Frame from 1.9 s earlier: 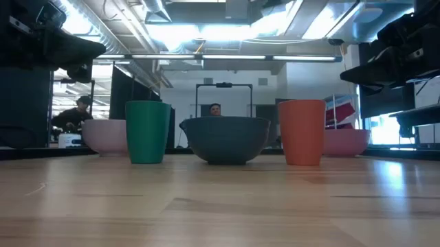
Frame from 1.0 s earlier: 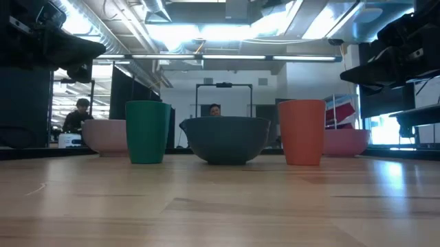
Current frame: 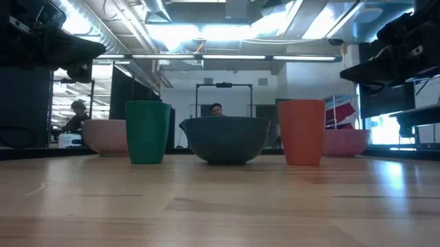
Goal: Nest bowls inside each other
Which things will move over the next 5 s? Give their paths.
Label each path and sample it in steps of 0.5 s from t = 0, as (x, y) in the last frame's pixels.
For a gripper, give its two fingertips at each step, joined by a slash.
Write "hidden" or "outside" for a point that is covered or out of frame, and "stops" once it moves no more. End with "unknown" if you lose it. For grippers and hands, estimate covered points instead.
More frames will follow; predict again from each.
bright pink bowl: (342, 143) (342, 143) (342, 143) (342, 143) (342, 143) (342, 143) (337, 140) (302, 113) (245, 70) (221, 81) (227, 105)
robot's left gripper: (103, 49)/(103, 49) (108, 45)/(108, 45) (119, 48)/(119, 48) (120, 60)/(120, 60) (119, 61)/(119, 61) (119, 63)/(119, 63) (119, 63)/(119, 63) (120, 64)/(120, 64) (121, 67)/(121, 67) stops
robot's right gripper: (341, 77)/(341, 77) (333, 52)/(333, 52) outside (318, 64)/(319, 64) (320, 102)/(327, 105) (323, 124)/(329, 125) (330, 144)/(332, 144) (287, 107)/(287, 107) (243, 45)/(243, 45) (212, 69)/(212, 69) (219, 109)/(219, 109)

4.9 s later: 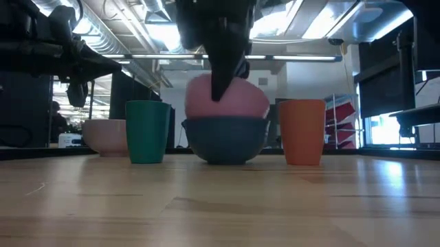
bright pink bowl: (226, 102) (231, 116) (231, 119) (230, 122) (230, 122) stops
blue-gray bowl: hidden hidden hidden hidden hidden hidden hidden hidden hidden (214, 26) (222, 50)
robot's left gripper: (121, 68)/(121, 68) (121, 68)/(121, 68) (121, 68)/(121, 68) outside outside outside outside outside outside (165, 43)/(165, 43) (221, 80)/(221, 80)
robot's right gripper: (216, 101)/(216, 101) (221, 114)/(221, 114) (216, 87)/(219, 93) outside outside outside outside outside outside outside outside

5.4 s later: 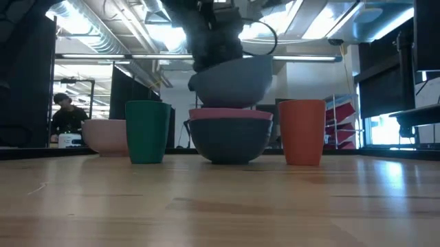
blue-gray bowl: (232, 82) (228, 95) (228, 110) (226, 117) (225, 120) (223, 123) stops
robot's left gripper: (224, 102)/(224, 102) (220, 115)/(220, 115) (220, 123)/(221, 120) (223, 115)/(226, 110) (212, 115)/(216, 112) (172, 88)/(176, 87) (133, 104)/(138, 104) (127, 116)/(130, 116) (129, 119)/(133, 119) (124, 136)/(126, 136) (118, 140)/(118, 140)

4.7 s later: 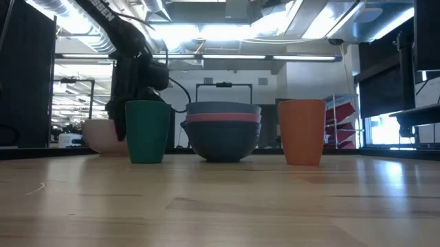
large pale pink bowl: (114, 138) (124, 128) (140, 87) (158, 47) (177, 36) (210, 75) (221, 103) (234, 121) (241, 128) stops
orange cup: (302, 132) (302, 132) (302, 132) (302, 132) (302, 132) (302, 132) (302, 132) (302, 132) (310, 132) stops
robot's left gripper: (119, 141)/(121, 141) (123, 131)/(123, 131) (142, 102)/(141, 102) (153, 37)/(153, 36) (166, 22)/(165, 20) (190, 73)/(188, 72) (200, 107)/(199, 107) (219, 128)/(218, 128) (231, 134)/(231, 135) (218, 142)/(215, 143) (219, 129)/(213, 131)

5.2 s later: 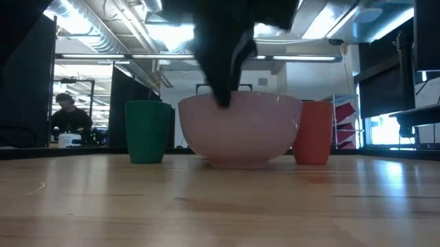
bright pink bowl: hidden hidden hidden hidden hidden hidden hidden hidden (236, 58) (236, 82) hidden
dark gray bowl: hidden hidden hidden hidden hidden hidden hidden hidden (236, 66) (236, 92) hidden
blue-gray bowl: hidden hidden hidden hidden hidden hidden hidden hidden (235, 47) (235, 69) (238, 90)
robot's left gripper: (229, 107)/(224, 107) (227, 68)/(224, 66) (215, 74)/(211, 71) (204, 93)/(198, 91) (214, 100)/(207, 99) (200, 117)/(192, 116) (208, 133)/(202, 134) (210, 114)/(209, 114) (218, 58)/(216, 58) (218, 75)/(216, 75) (206, 110)/(204, 110)

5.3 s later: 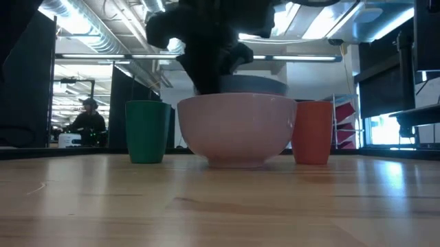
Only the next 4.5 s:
translucent pink container: hidden hidden hidden hidden hidden hidden hidden (218, 32) (238, 70) hidden
robot's left gripper: (219, 107)/(214, 107) (220, 69)/(211, 66) (172, 15)/outside (151, 36)/(122, 21) (156, 38)/(132, 20) (149, 34)/(126, 15) outside outside outside outside
robot's right gripper: outside outside outside outside outside outside (303, 32)/(303, 32) (222, 53)/(222, 53) (236, 84)/(236, 84) (245, 113)/(245, 113)

